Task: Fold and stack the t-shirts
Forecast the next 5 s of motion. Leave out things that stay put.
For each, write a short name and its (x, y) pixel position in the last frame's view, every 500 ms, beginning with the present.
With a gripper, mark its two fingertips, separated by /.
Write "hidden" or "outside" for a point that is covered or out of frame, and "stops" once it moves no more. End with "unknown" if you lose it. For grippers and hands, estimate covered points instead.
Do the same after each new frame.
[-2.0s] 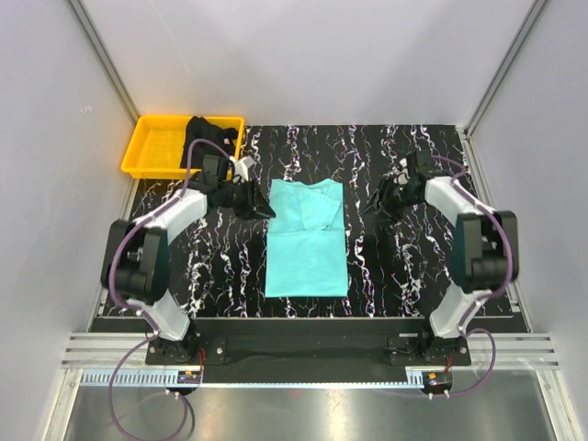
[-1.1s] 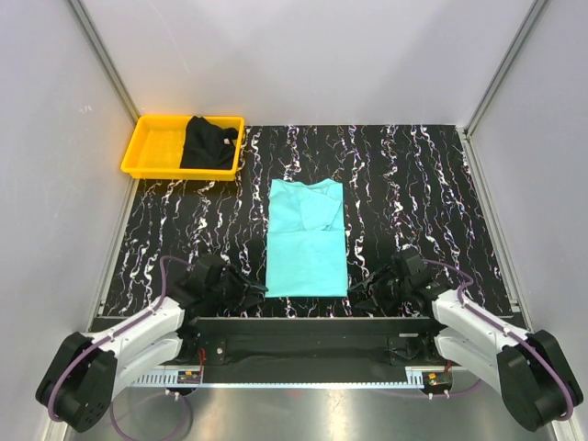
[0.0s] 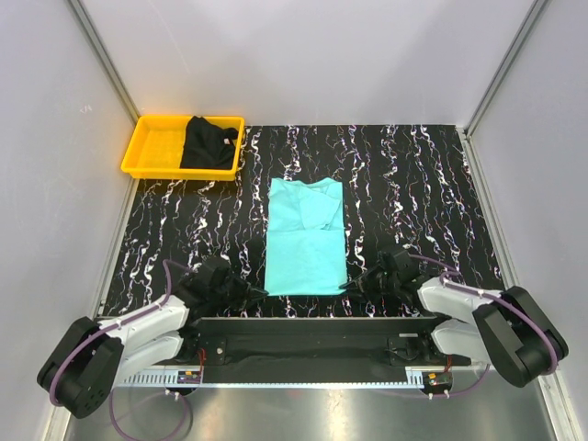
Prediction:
turquoise t-shirt: (306, 239) (310, 239) (308, 255) (302, 276) (303, 259) (308, 235) (310, 227) (308, 237) (305, 250) (302, 263) (315, 245)
robot's left gripper: (265, 294)/(266, 292) (268, 280)/(268, 280) (259, 290)/(259, 290) (249, 303)/(249, 303) (269, 246)/(269, 246) (272, 204)/(272, 204) (264, 207)/(264, 207) (252, 246)/(252, 246) (249, 260)/(249, 260) (265, 223)/(265, 223) (287, 194)/(287, 194)
robot's right gripper: (342, 288)/(343, 292) (344, 288)/(344, 288) (341, 312)/(341, 312) (339, 331)/(339, 331) (335, 285)/(335, 285) (337, 250)/(337, 250) (338, 249)/(338, 249) (336, 287)/(336, 287) (334, 307)/(334, 307) (339, 278)/(339, 278) (362, 236)/(362, 236)

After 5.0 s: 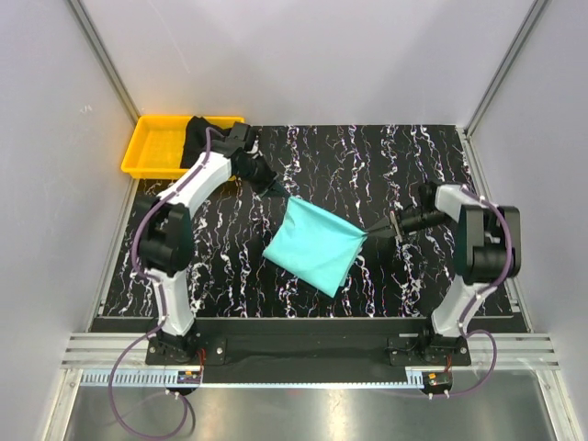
robot's left gripper: (288, 194)/(288, 194) (285, 193)/(293, 186) (276, 195)/(281, 193) (300, 212)/(301, 212) (295, 213)/(297, 212) (287, 215)/(290, 213) (280, 247)/(283, 246) (274, 249)/(279, 247) (272, 261)/(277, 259) (263, 254)/(272, 250) (258, 257)/(266, 253)
robot's right gripper: (363, 235)/(363, 235) (364, 229)/(372, 244) (358, 223)/(365, 228) (333, 234)/(333, 234) (350, 226)/(351, 227) (335, 216)/(339, 220) (317, 275)/(319, 277) (316, 269)/(320, 272) (317, 291)/(322, 295) (345, 260)/(362, 275) (346, 252)/(357, 263)

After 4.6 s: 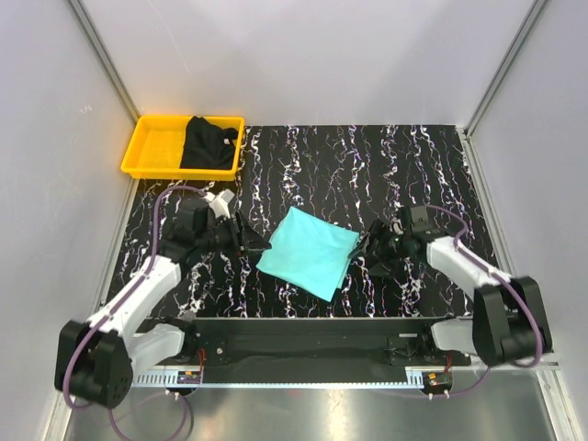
turquoise t-shirt: (308, 253) (307, 252) (306, 252) (310, 250) (344, 228) (406, 187) (424, 165) (434, 151) stops
robot's left gripper: (261, 249)/(270, 245) (258, 258)/(266, 253) (258, 260)/(267, 254) (259, 260)/(268, 254) (260, 259)/(269, 254) (265, 263)/(273, 259) (269, 255)/(277, 251) (272, 254)/(280, 250) (277, 255)/(286, 251) (267, 266)/(277, 260) (262, 270)/(263, 261)
robot's right gripper: (350, 256)/(367, 272) (343, 249)/(355, 261) (340, 246)/(348, 256) (344, 253)/(344, 253) (383, 232)/(383, 232) (436, 175)/(436, 175) (448, 147)/(448, 147) (460, 147)/(460, 147) (456, 136)/(467, 141) (387, 159)/(411, 173) (364, 258)/(378, 274)

